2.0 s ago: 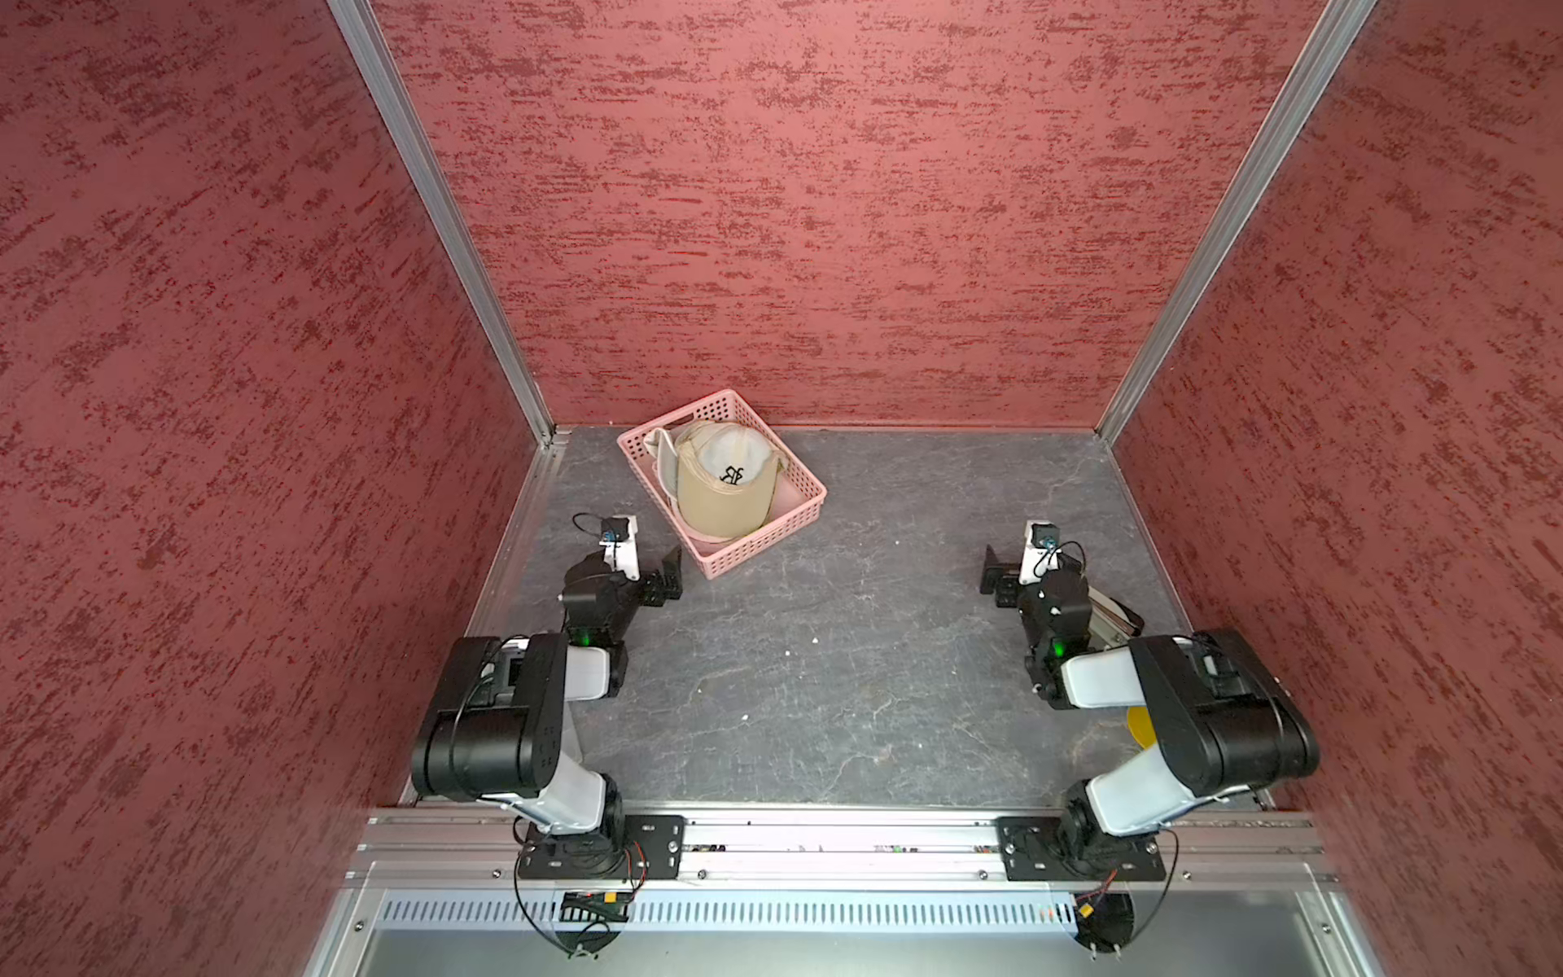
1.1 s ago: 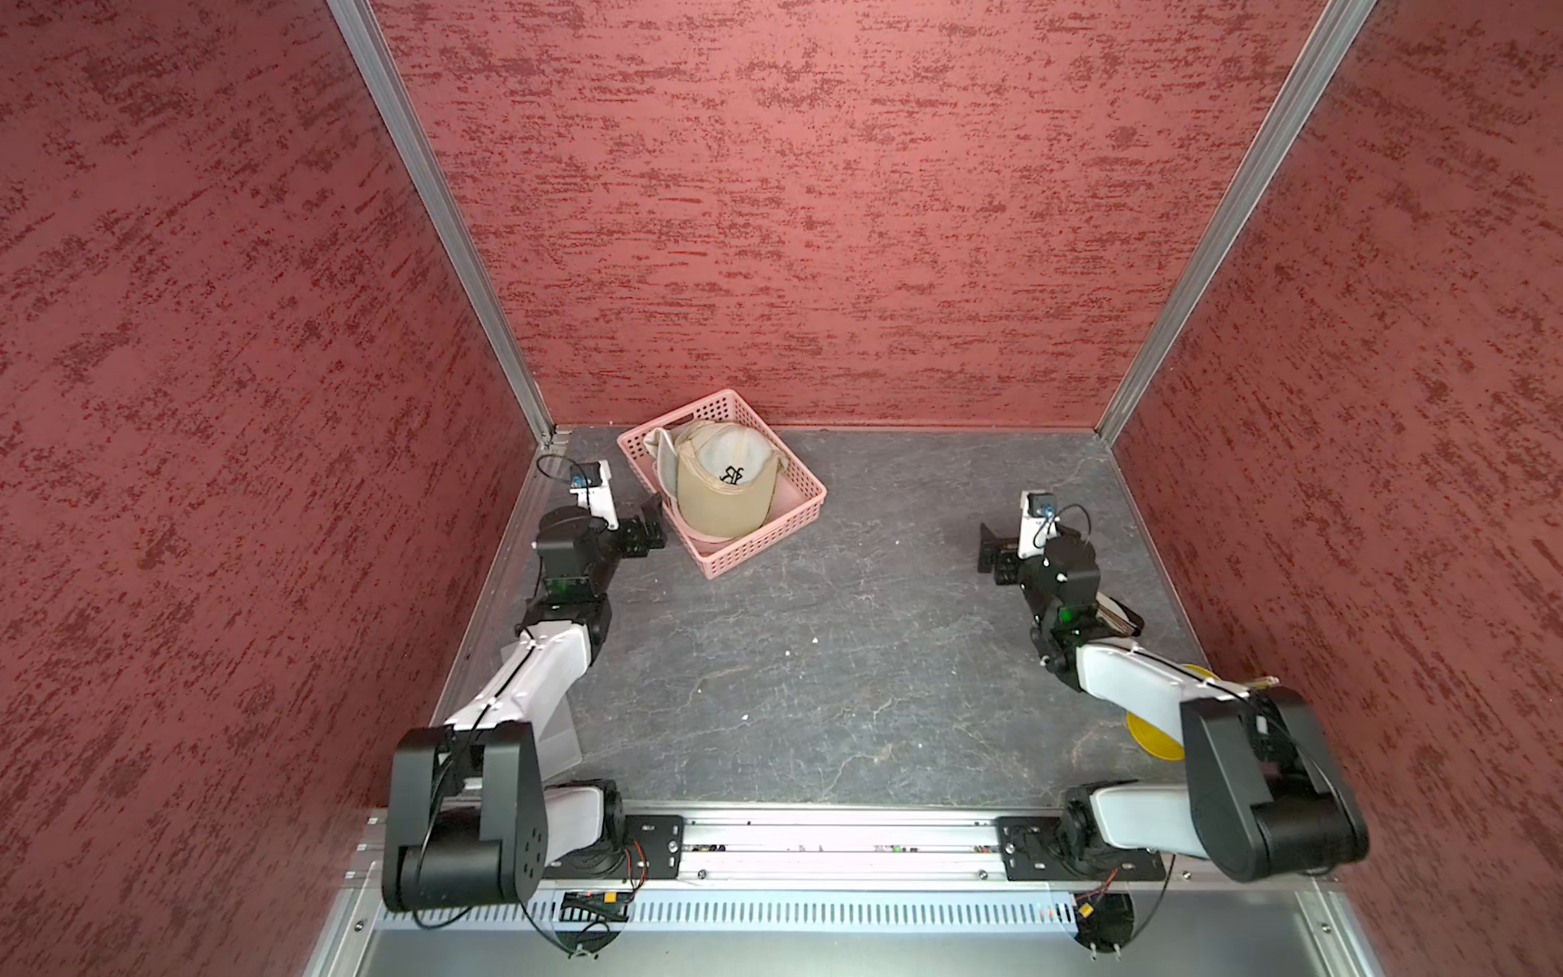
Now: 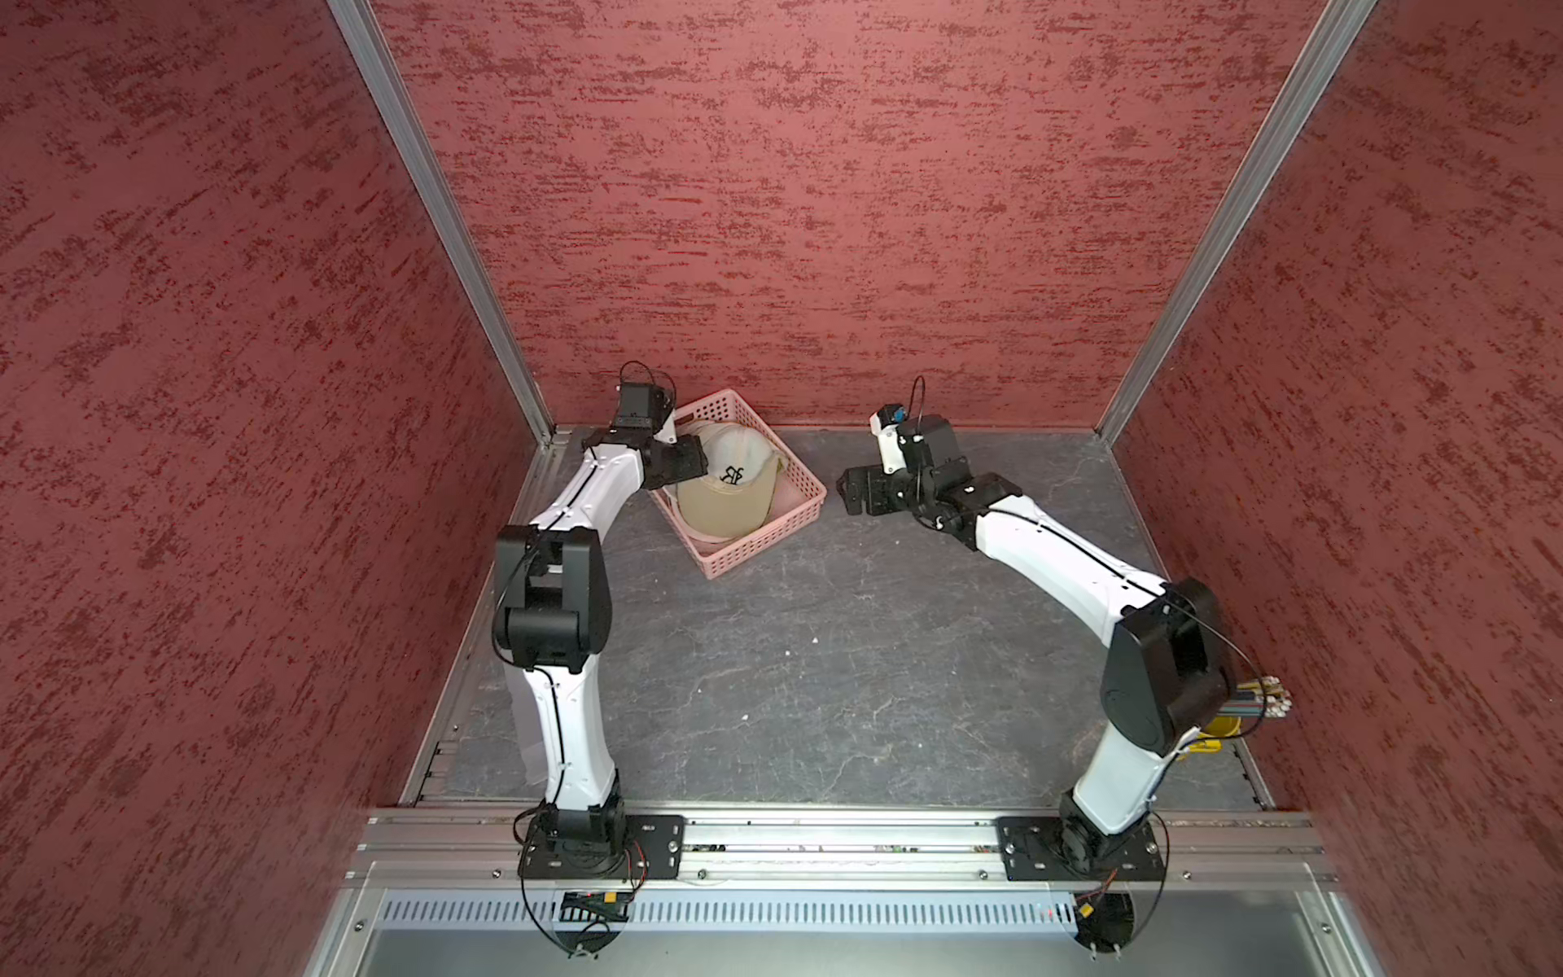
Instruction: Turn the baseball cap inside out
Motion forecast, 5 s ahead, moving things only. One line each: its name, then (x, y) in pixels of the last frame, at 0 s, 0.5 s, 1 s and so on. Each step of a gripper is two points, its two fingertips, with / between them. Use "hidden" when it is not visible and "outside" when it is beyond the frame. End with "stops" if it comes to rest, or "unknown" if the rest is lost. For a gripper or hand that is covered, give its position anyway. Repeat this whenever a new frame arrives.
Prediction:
beige baseball cap: (725, 481) (725, 481) (740, 476) (759, 440) (867, 503) (882, 525) (869, 535) (845, 598) (855, 574) (871, 559) (876, 544)
robot's left gripper: (676, 470)/(706, 462) (677, 486)/(702, 480) (703, 478)/(704, 477) (730, 446)/(733, 447) (829, 529)/(829, 531) (867, 547)/(867, 548) (842, 549)/(842, 551) (797, 587)/(798, 590) (804, 578)/(805, 581) (865, 575)/(863, 576) (868, 567)/(867, 568)
robot's right gripper: (839, 484)/(890, 476) (832, 483)/(881, 477) (827, 486)/(874, 482) (836, 480)/(885, 477) (930, 452)/(981, 463) (906, 509)/(955, 514) (925, 502)/(978, 506) (920, 527)/(956, 515) (923, 503)/(961, 505) (881, 496)/(921, 499) (909, 537)/(948, 538)

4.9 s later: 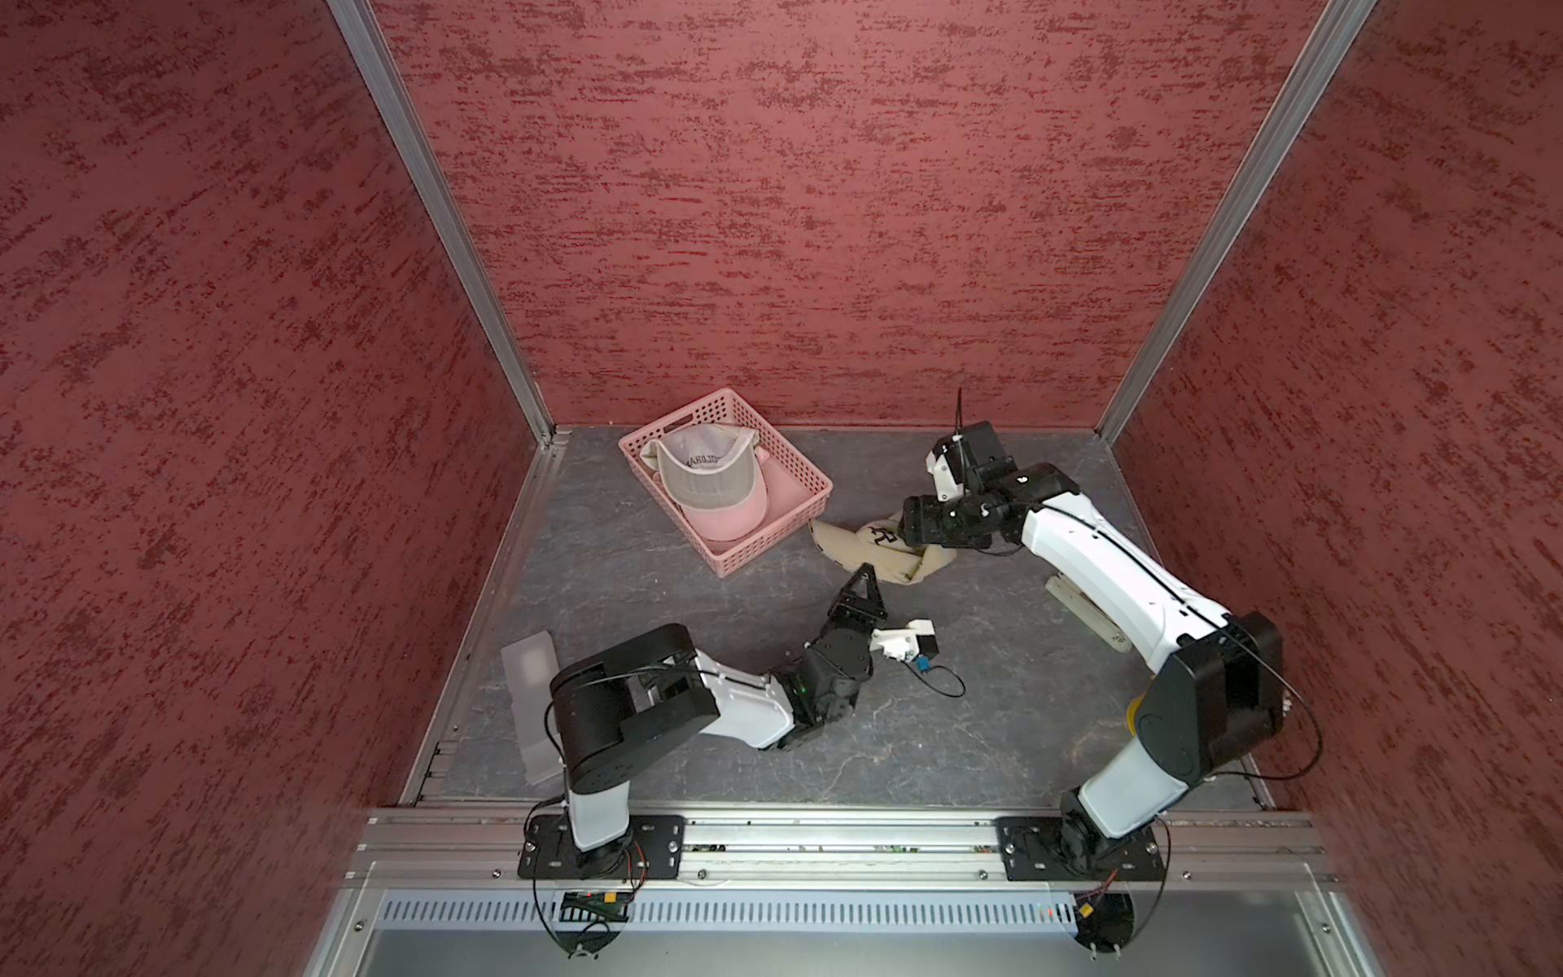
beige baseball cap: (884, 547) (845, 532) (811, 589) (824, 607) (814, 615) (812, 626) (825, 638) (832, 639) (836, 637) (828, 633) (811, 584)
robot's left gripper: (869, 568)/(868, 569) (830, 536)/(830, 538) (775, 583)/(777, 585) (784, 593)/(786, 595) (781, 613)/(782, 615) (781, 607)/(782, 610) (787, 619)/(788, 622) (790, 618)/(791, 621) (794, 615)/(794, 618) (786, 603)/(787, 607) (769, 565)/(771, 566)
robot's right gripper: (902, 531)/(945, 533) (913, 567)/(933, 569) (919, 501)/(958, 496) (859, 563)/(887, 534) (850, 569)/(869, 534) (860, 578)/(877, 543) (882, 590)/(894, 556) (906, 576)/(913, 545) (898, 597)/(893, 563) (861, 594)/(860, 591) (851, 514)/(854, 513)

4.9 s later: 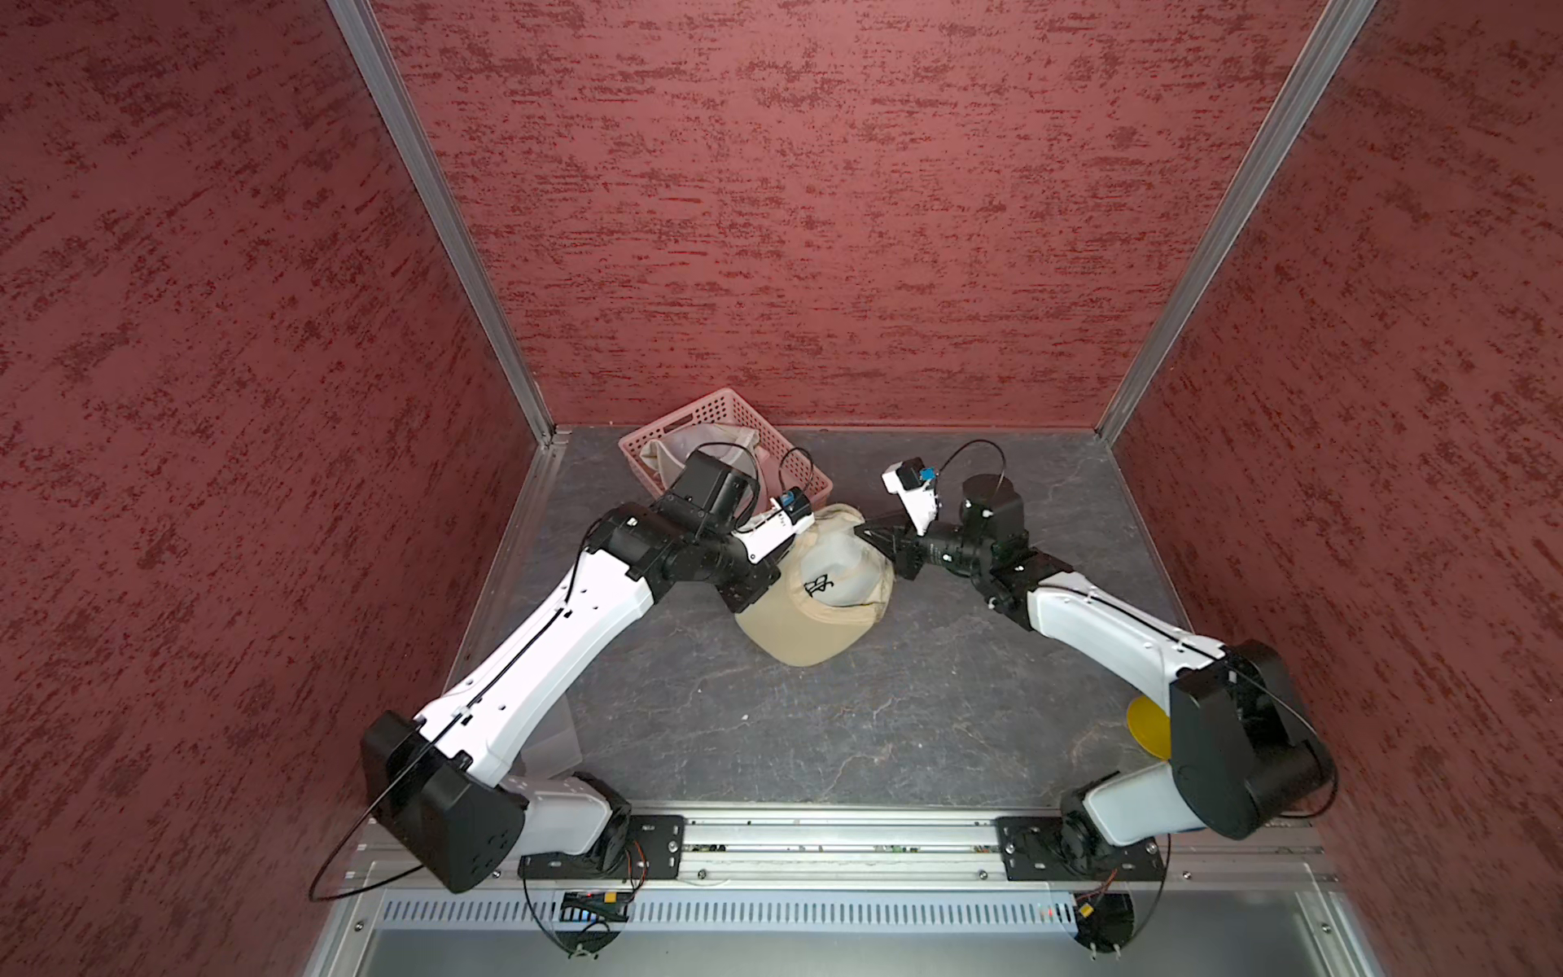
beige baseball cap: (818, 589) (785, 566) (768, 535) (789, 502) (812, 495) (798, 508) (816, 505) (861, 492) stops
robot's left gripper: (773, 573)/(775, 575) (763, 534)/(765, 535) (729, 525)/(732, 526) (746, 494)/(748, 492) (760, 491)/(762, 489) (765, 497)/(770, 492) (729, 491)/(763, 487) (792, 520)/(821, 520) (811, 493)/(835, 493) (792, 495)/(821, 493) (812, 501)/(840, 506)
robot's right gripper: (855, 528)/(857, 526) (833, 480)/(835, 479) (825, 500)/(858, 493) (807, 535)/(844, 499) (769, 560)/(803, 515) (797, 519)/(799, 517) (861, 505)/(863, 504) (894, 477)/(896, 477) stops

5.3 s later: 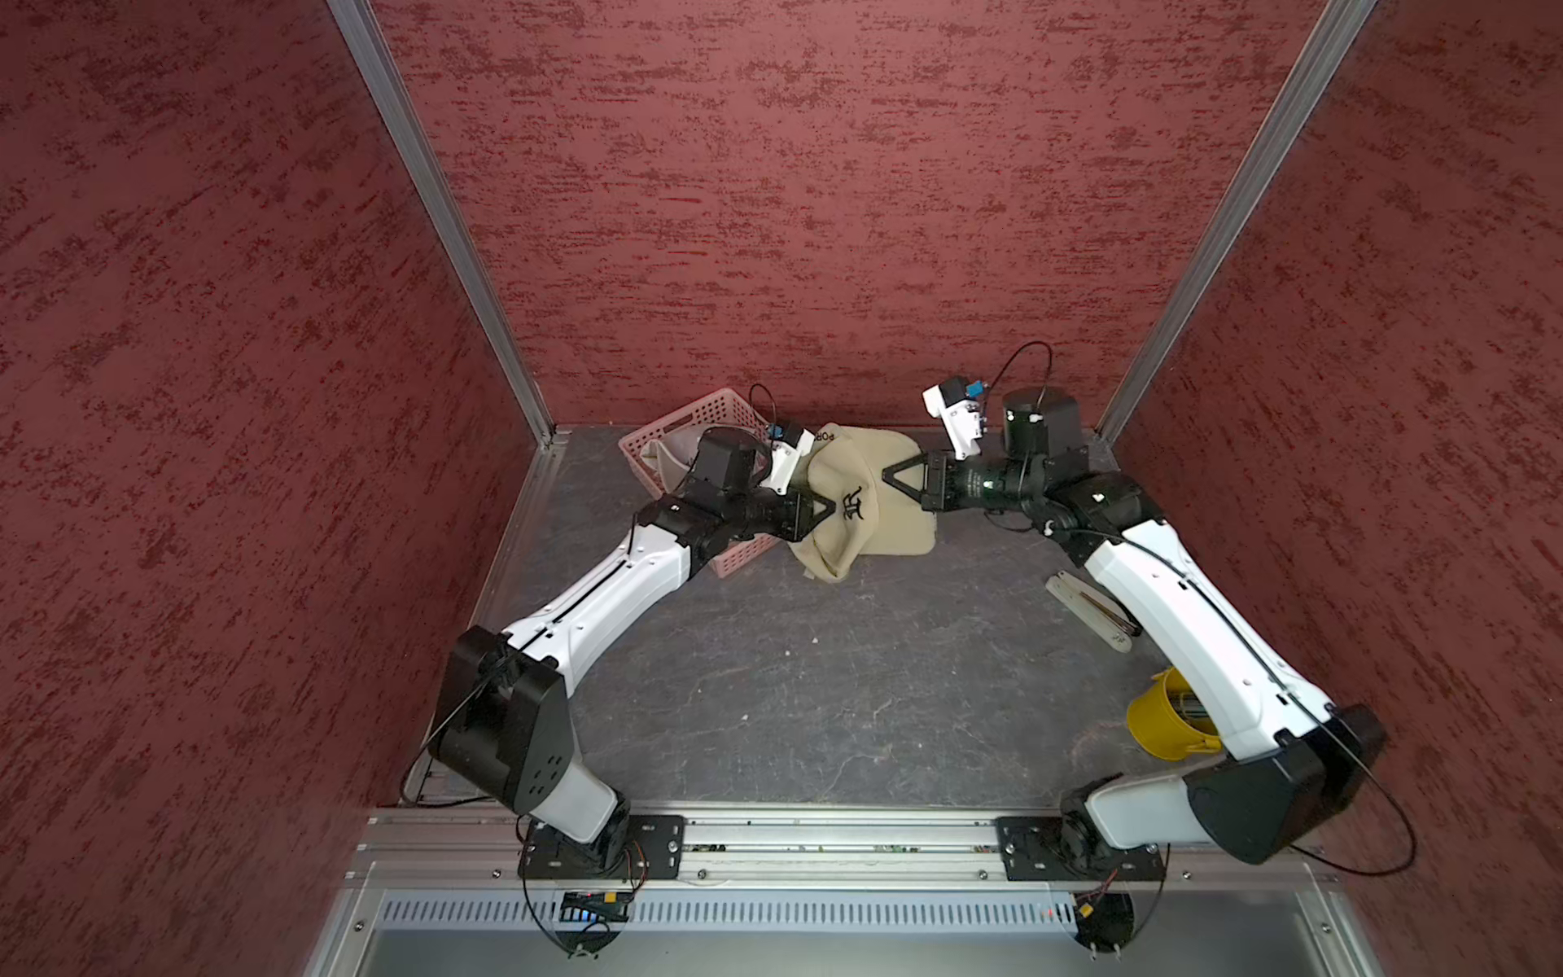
beige baseball cap: (857, 501) (850, 508) (841, 510) (813, 497) (812, 506) (805, 514) (800, 516) (803, 503) (811, 494) (819, 488) (823, 480)
robot's left gripper: (828, 507)/(834, 509) (832, 496)/(834, 497) (815, 500)/(817, 499) (814, 464)/(816, 463) (826, 476)/(828, 475) (825, 480)/(828, 479) (767, 509)/(793, 505) (738, 554)/(762, 544) (756, 527)/(774, 519) (758, 538)/(759, 538) (816, 501)/(817, 501)
robot's right gripper: (887, 473)/(889, 473) (895, 476)/(897, 476) (883, 478)/(904, 475) (871, 499)/(901, 478) (832, 500)/(861, 478) (823, 510)/(834, 502) (834, 501)/(836, 500) (841, 496)/(843, 496) (839, 489)/(841, 488) (879, 457)/(880, 457) (857, 482)/(863, 483)

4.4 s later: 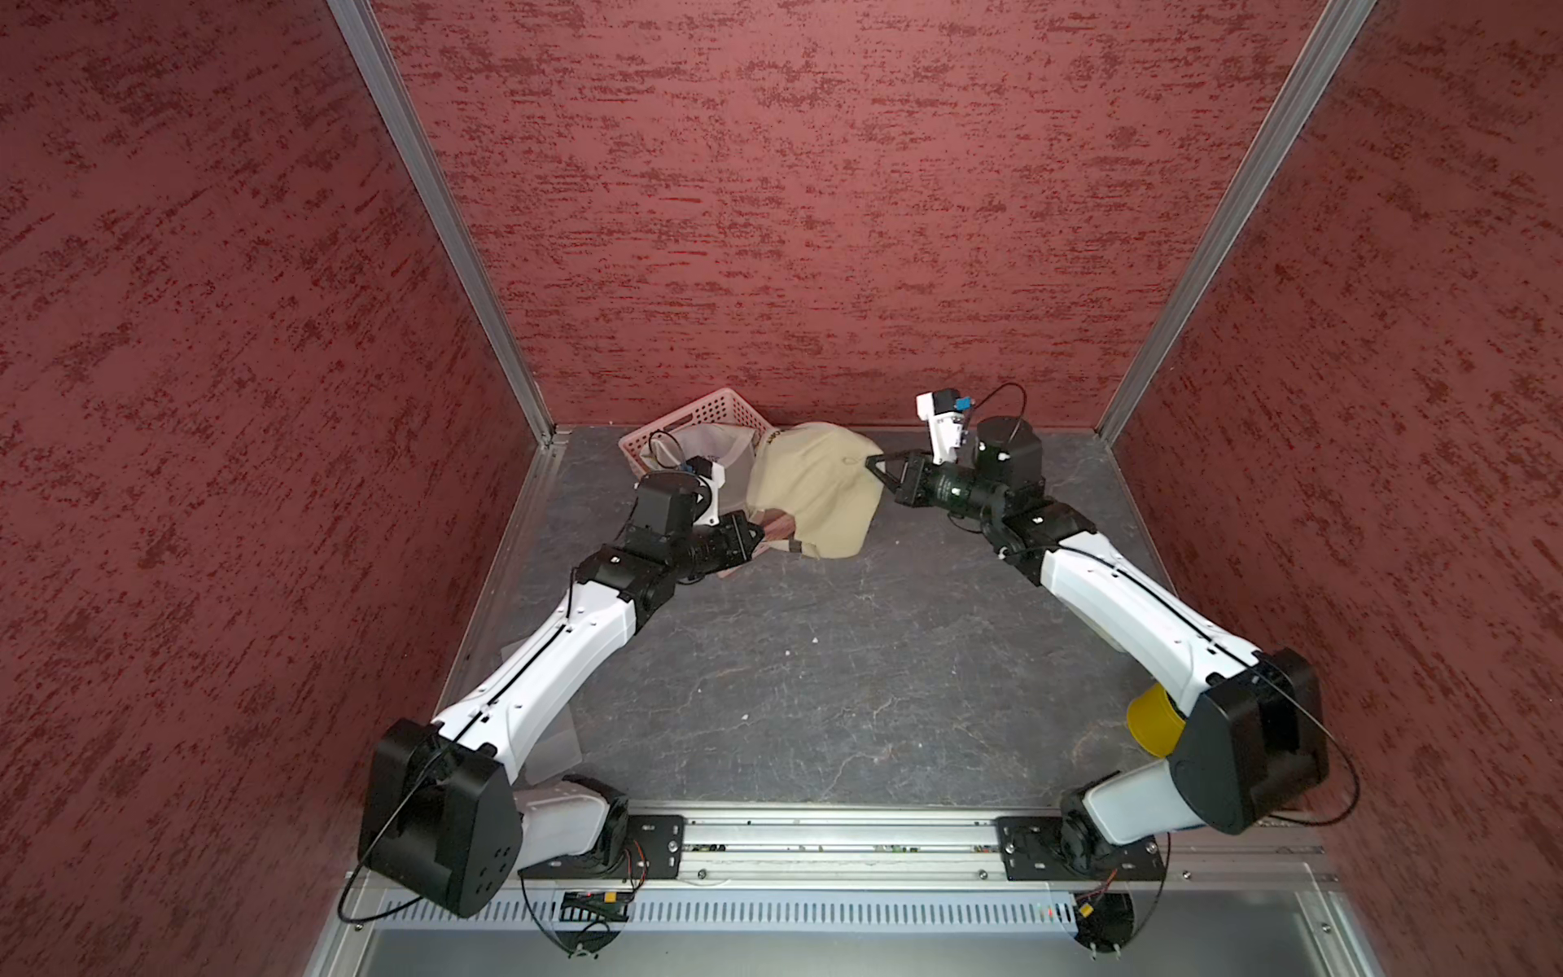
beige baseball cap: (818, 488) (822, 481) (826, 474) (830, 467) (788, 507) (797, 499) (825, 510) (838, 508) (840, 501) (834, 491) (828, 481)
robot's left gripper: (760, 534)/(761, 533) (810, 514)/(812, 514) (818, 445)/(820, 445) (820, 415)/(822, 414) (821, 409)/(822, 408) (837, 415)/(838, 414) (836, 414)/(838, 414) (794, 448)/(829, 445) (735, 524)/(771, 520) (761, 515)/(792, 512) (793, 501)/(796, 501)
robot's right gripper: (870, 460)/(871, 460) (861, 478)/(863, 478) (875, 489)/(900, 486) (865, 518)/(895, 507) (866, 513)/(902, 503) (860, 518)/(890, 507) (850, 501)/(867, 496) (867, 480)/(869, 480) (879, 484)/(881, 486) (871, 471)/(872, 473) (860, 464)/(861, 466)

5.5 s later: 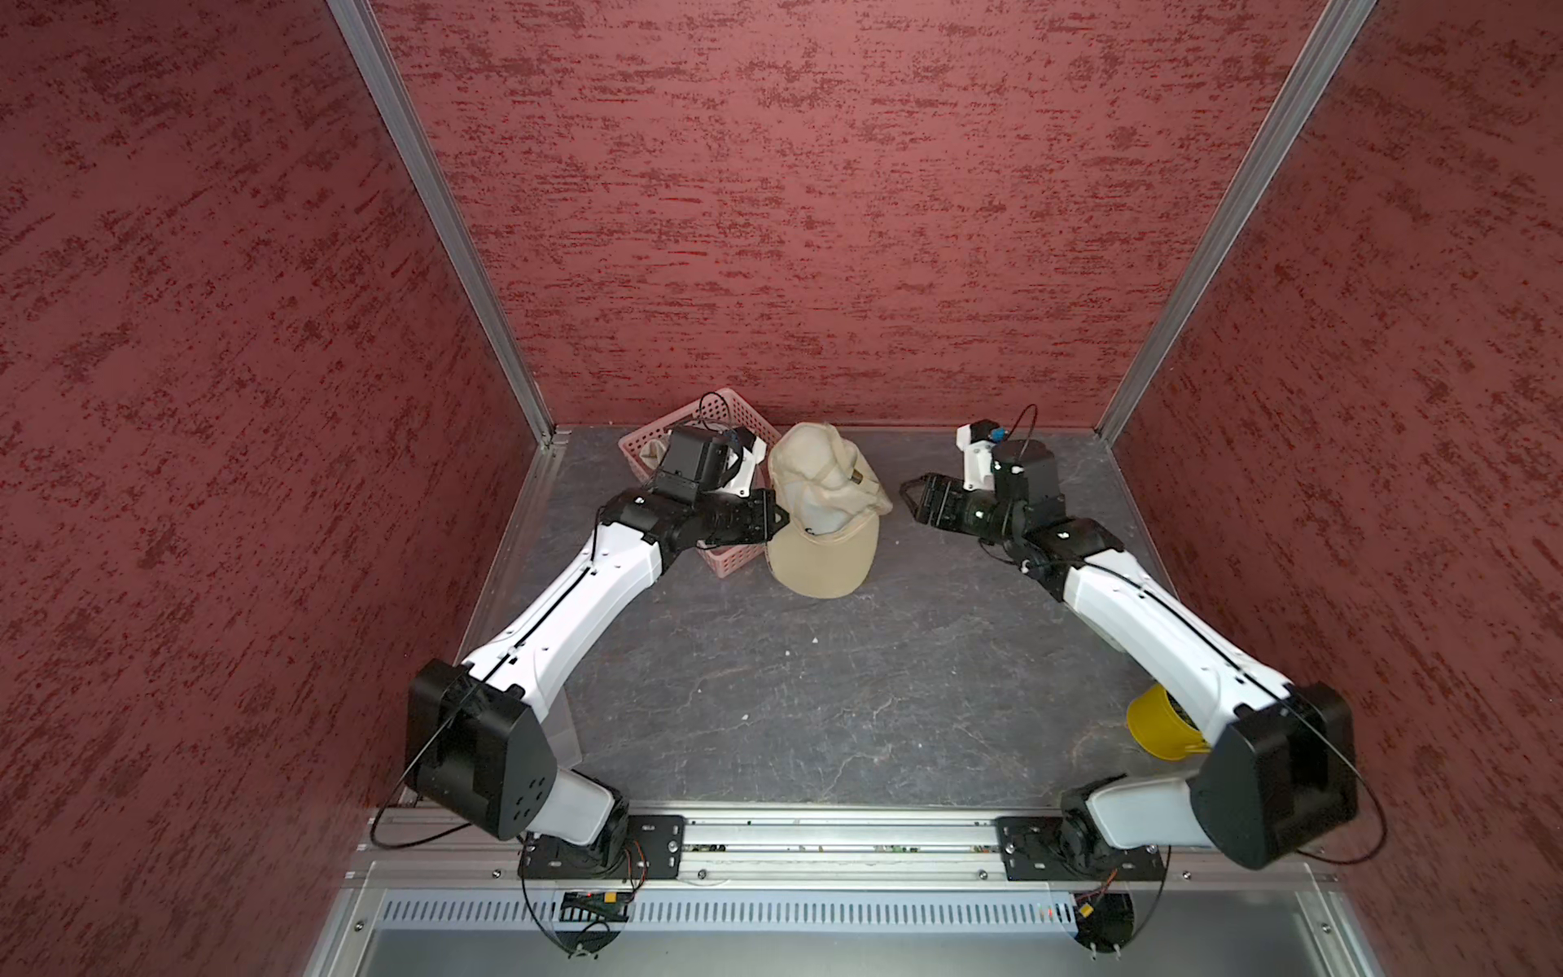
beige baseball cap: (825, 508) (840, 540) (854, 542) (860, 557) (851, 561) (846, 562) (851, 571) (851, 574) (853, 577) (867, 591) (882, 601)
robot's left gripper: (786, 520)/(788, 520) (808, 538)/(810, 538) (827, 546)/(830, 546) (828, 559)/(830, 559) (806, 536)/(809, 536) (813, 533)/(816, 533) (828, 556)/(831, 556) (816, 562)/(819, 562) (822, 564)/(825, 564) (828, 566)/(831, 566) (852, 576)/(855, 575)
robot's right gripper: (899, 489)/(933, 497) (842, 516)/(849, 514) (859, 472)/(885, 475) (862, 463)/(897, 466) (846, 499)/(871, 493) (822, 543)/(829, 541) (823, 522)/(830, 523) (888, 496)/(898, 498) (868, 510)/(878, 510) (843, 543)/(853, 540) (841, 524)/(853, 524)

